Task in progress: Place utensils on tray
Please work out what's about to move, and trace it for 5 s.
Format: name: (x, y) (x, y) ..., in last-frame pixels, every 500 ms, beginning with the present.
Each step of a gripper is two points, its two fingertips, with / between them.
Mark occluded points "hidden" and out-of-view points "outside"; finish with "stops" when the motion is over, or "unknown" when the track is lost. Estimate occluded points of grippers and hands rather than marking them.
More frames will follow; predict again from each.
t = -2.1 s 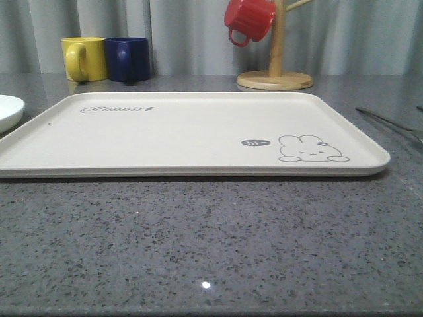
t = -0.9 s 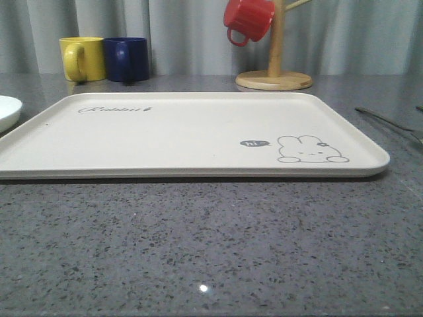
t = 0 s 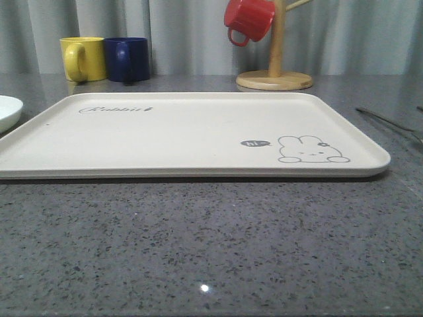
white plate: (9, 112) (9, 112) (9, 112) (8, 112) (20, 49) (86, 77) (106, 117) (108, 122) stops
left gripper: outside outside outside outside outside (18, 62)/(14, 66) (45, 102)/(30, 106) (48, 102)/(23, 107) outside outside outside

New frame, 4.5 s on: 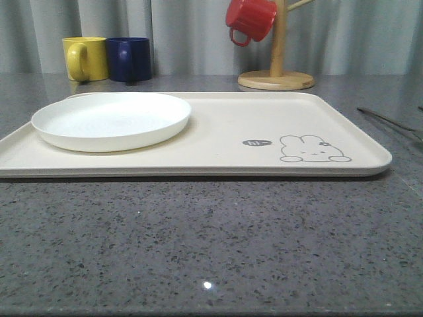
metal fork: (397, 125) (397, 125) (397, 125) (397, 125) (397, 125) (397, 125) (397, 125) (393, 112) (336, 110) (245, 121) (225, 125)
right gripper: outside outside outside outside outside outside (387, 135)/(410, 131) (386, 121)/(402, 120) (330, 115)/(340, 116) (237, 120)/(246, 121) (217, 121)/(226, 123)

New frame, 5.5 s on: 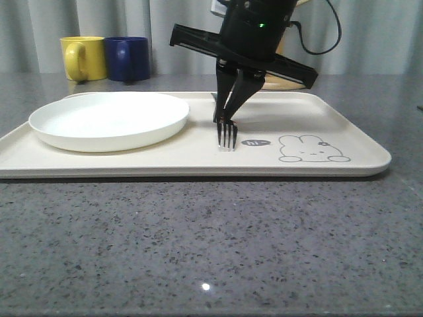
metal chopsticks: (420, 108) (420, 108) (420, 108) (420, 108) (420, 108) (420, 108) (393, 100) (320, 84) (281, 125) (278, 130) (277, 131)
right gripper: (216, 122)/(225, 123) (212, 120)/(230, 123) outside outside outside outside outside (312, 87)/(325, 89) (272, 122)/(292, 124) (268, 116)/(305, 119) outside

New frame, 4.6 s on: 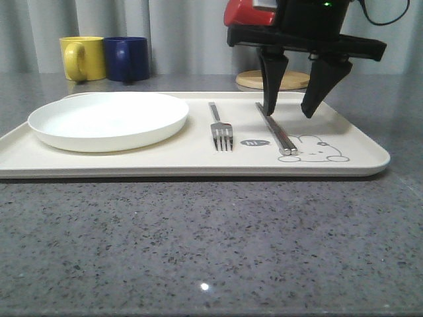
metal spoon: hidden hidden hidden hidden hidden (410, 52) (359, 94) (323, 125) (320, 130) stops
right gripper: (268, 115)/(308, 118) outside outside outside outside outside (312, 118)/(322, 120) (314, 110)/(325, 112) (317, 96)/(331, 98) outside outside

